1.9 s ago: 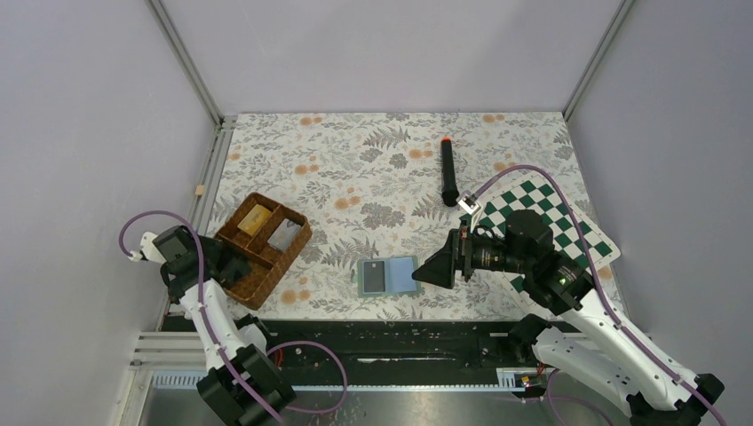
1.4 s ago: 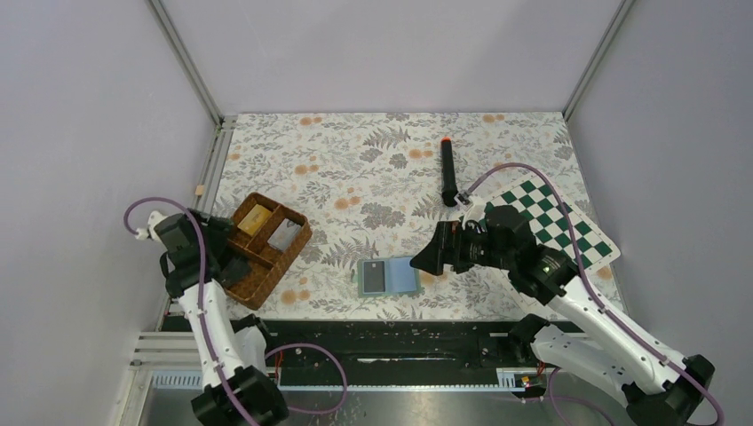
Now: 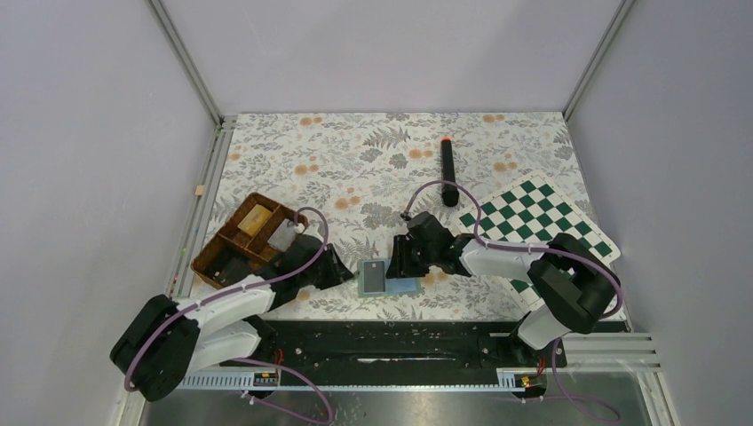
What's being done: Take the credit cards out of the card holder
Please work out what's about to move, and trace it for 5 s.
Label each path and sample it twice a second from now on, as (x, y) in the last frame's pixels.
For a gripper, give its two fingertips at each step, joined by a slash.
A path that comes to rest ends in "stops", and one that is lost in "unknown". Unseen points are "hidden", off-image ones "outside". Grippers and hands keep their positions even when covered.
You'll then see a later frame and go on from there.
robot's left gripper: (347, 276)/(352, 275) (376, 272)/(383, 271) (365, 266)/(370, 264) (357, 273)/(361, 272) (355, 275)/(358, 275) (357, 277)/(361, 276) (359, 276)/(364, 275) (360, 264)/(366, 262) (359, 271)/(365, 269) stops
robot's right gripper: (387, 275)/(396, 275) (391, 275)/(398, 274) (389, 271)/(398, 271) (382, 271)/(393, 271) (380, 275)/(387, 275) (380, 275)/(383, 275) stops

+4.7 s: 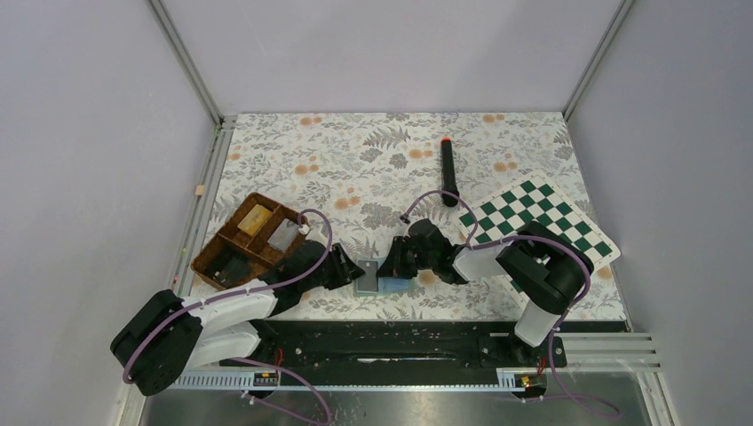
black credit card: (367, 275) (367, 275) (371, 277) (374, 278) (374, 278) (372, 277) (370, 275) (371, 274) (372, 273) (378, 274) (383, 275)
robot's left gripper: (355, 274)/(363, 271) (357, 274)/(365, 272) (361, 273)/(368, 271) (368, 271)/(375, 270) (366, 274)/(373, 272) (368, 278)/(375, 276) (362, 274)/(369, 272) (358, 277)/(366, 275) (361, 276)/(368, 274) (377, 271)/(381, 270) (381, 274)/(382, 273)
robot's right gripper: (377, 274)/(379, 274) (377, 274)/(379, 274) (377, 274)/(382, 275) (381, 274)/(390, 276) (385, 276)/(388, 276) (384, 275)/(388, 275) (383, 273)/(383, 273) (383, 273)/(383, 273) (382, 273)/(383, 273) (382, 273)/(387, 274) (391, 277)/(395, 278)

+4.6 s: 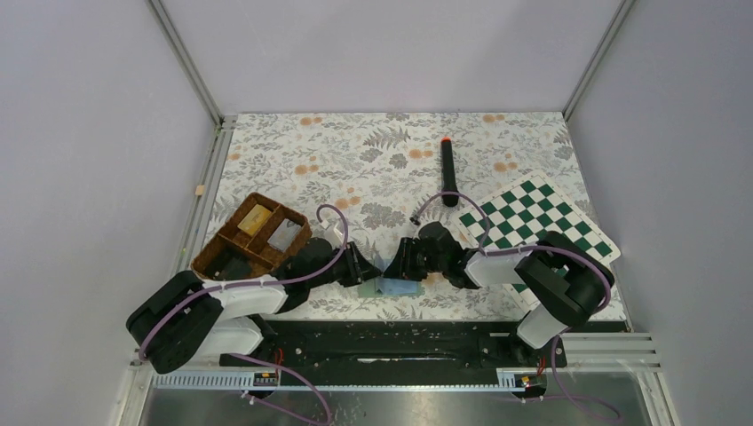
robot's left gripper: (378, 272)/(382, 272) (384, 273)/(385, 273) (389, 273)/(389, 273) (387, 278)/(388, 278) (370, 274)/(373, 273) (366, 276)/(371, 274) (361, 276)/(368, 273) (365, 275)/(372, 273) (374, 272)/(380, 270) (380, 275)/(385, 274) (382, 278)/(388, 276)

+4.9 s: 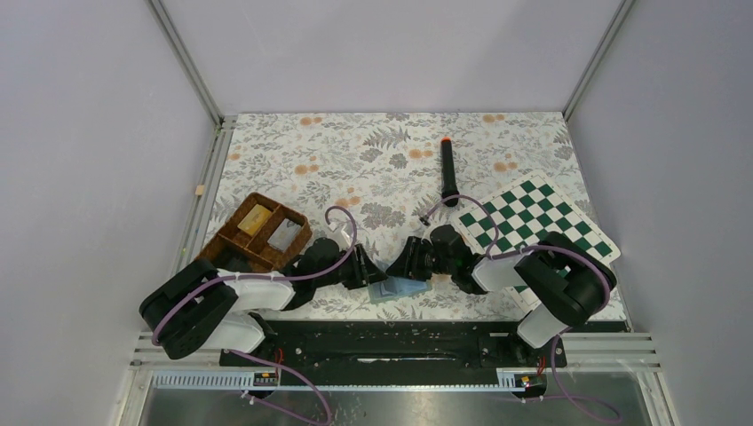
black credit card: (389, 277) hidden hidden hidden (418, 275) (414, 276) (410, 277) stops
robot's left gripper: (382, 278)/(388, 276) (387, 273)/(393, 272) (391, 272)/(397, 271) (397, 272)/(404, 271) (408, 271)/(414, 271) (402, 272)/(408, 271) (399, 276)/(405, 275) (394, 276)/(402, 274) stops
robot's right gripper: (387, 271)/(395, 273) (389, 270)/(400, 273) (392, 269)/(406, 272) (405, 265)/(418, 269) (425, 256)/(440, 261) (420, 268)/(437, 270) (418, 271)/(428, 271) (417, 271)/(427, 271) stops

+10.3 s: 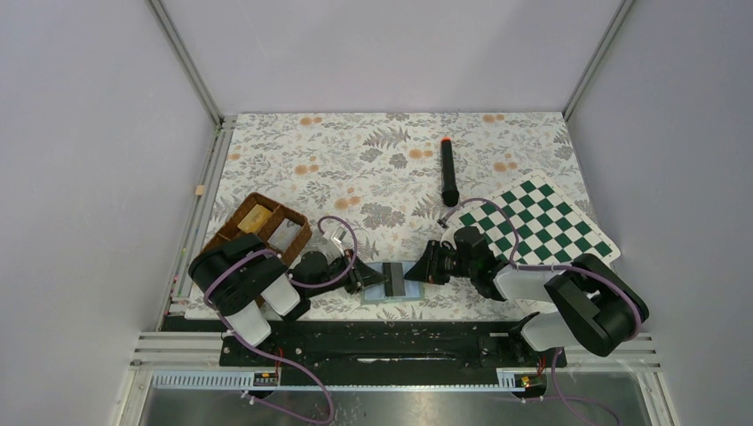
black credit card: (393, 279) (388, 279) (377, 273) (370, 262) (365, 264) (369, 264) (374, 263) (396, 265) (394, 262) (390, 259) (388, 258)
robot's left gripper: (388, 277)/(388, 277) (383, 276)/(383, 276) (373, 276)/(373, 276) (362, 259)/(362, 259) (359, 263)/(359, 263) (361, 262)/(361, 262) (360, 265)/(363, 257) (350, 249)/(360, 245) (350, 247)/(361, 252) (363, 254)/(370, 258) (374, 255)/(375, 255)
robot's right gripper: (405, 275)/(408, 276) (409, 276)/(409, 276) (413, 278)/(415, 278) (412, 248)/(420, 245) (389, 277)/(394, 258) (375, 281)/(378, 265) (374, 269)/(374, 269) (399, 256)/(399, 256) (405, 264)/(405, 264) (405, 258)/(405, 258) (400, 258)/(400, 258)

